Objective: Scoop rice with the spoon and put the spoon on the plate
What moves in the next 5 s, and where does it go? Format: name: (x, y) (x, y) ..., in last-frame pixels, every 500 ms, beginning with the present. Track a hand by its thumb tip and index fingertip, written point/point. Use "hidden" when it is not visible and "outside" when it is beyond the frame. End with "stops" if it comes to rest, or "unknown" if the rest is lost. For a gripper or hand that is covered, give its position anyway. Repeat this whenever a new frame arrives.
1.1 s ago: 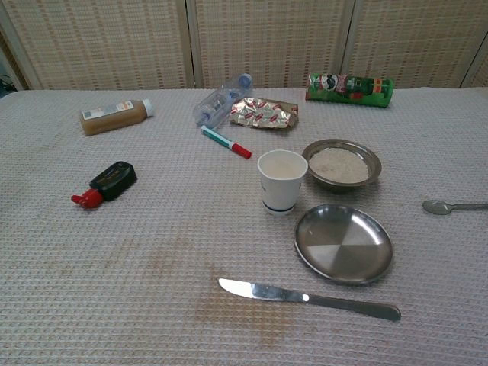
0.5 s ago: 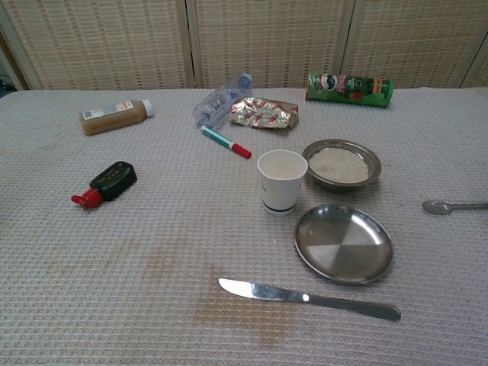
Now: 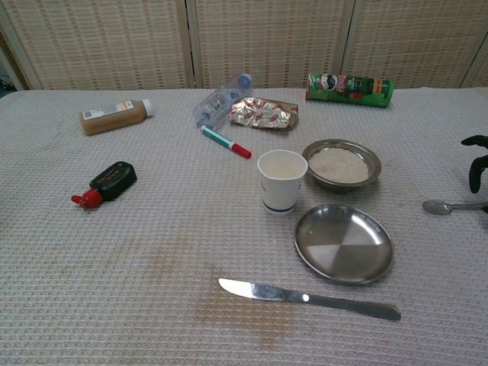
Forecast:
small metal spoon: (454, 207) (454, 207) (454, 207) (454, 207) (452, 207) (461, 191) (452, 177) (416, 140) (369, 142) (353, 156) (342, 164)
right robot hand: (483, 209)/(474, 191) (470, 207)/(467, 198) (474, 210)/(469, 201) (471, 212)/(467, 203) (468, 213)/(465, 204) (479, 195)/(477, 187) (470, 180)/(468, 172) (433, 141)/(430, 133) (385, 140)/(383, 133) (370, 152)/(367, 145) (358, 161)/(355, 154)

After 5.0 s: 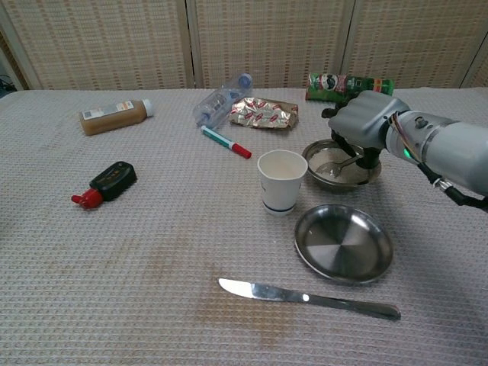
small metal spoon: (341, 165) (342, 164) (347, 150) (321, 144) (299, 145) (291, 144) (285, 143) (290, 144) (320, 138) (359, 188) (352, 231)
right robot hand: (358, 162)/(354, 155) (360, 161)/(357, 154) (365, 149)/(362, 142) (340, 143)/(337, 136) (319, 140)/(315, 132) (309, 134)/(303, 126) (299, 131)/(291, 124) (304, 133)/(295, 126) (338, 131)/(333, 123) (374, 186)/(369, 177) (378, 220)/(355, 194)

